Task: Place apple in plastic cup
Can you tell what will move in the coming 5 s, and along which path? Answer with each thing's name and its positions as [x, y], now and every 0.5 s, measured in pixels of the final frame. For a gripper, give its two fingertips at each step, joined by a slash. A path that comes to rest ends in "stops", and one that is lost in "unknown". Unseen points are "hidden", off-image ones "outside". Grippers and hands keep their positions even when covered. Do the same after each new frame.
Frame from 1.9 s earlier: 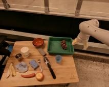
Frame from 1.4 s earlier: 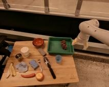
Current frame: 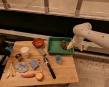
robot's right gripper: [69, 49]/[82, 50] [60, 51]/[72, 51] [52, 54]/[64, 53] [52, 55]/[64, 53] [44, 64]/[55, 59] [36, 70]/[47, 63] [36, 71]/[46, 64] [33, 74]/[44, 66] [31, 77]/[42, 69] [31, 78]/[41, 70] [31, 78]/[42, 70]

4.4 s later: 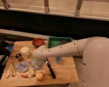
red-yellow apple: [40, 76] [40, 76] [40, 76] [40, 76] [40, 76] [38, 78] [39, 75] [42, 68] [54, 61] [55, 59] [56, 57]
robot's right gripper: [31, 78]/[41, 70] [31, 78]/[41, 70] [32, 78]/[43, 70] [33, 78]/[44, 71] [33, 80]/[44, 73] [36, 80]/[42, 76] [39, 76]/[39, 75] [42, 69]/[42, 68] [54, 61]/[54, 61] [56, 61]/[57, 61] [57, 59]/[58, 59]

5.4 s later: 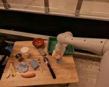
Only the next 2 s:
red-yellow apple: [58, 56] [58, 56] [59, 56] [59, 57] [59, 58]
robot's right gripper: [57, 56]/[58, 56] [55, 56]/[61, 56] [54, 56]/[64, 56] [54, 57]/[64, 57] [55, 52]/[65, 52]

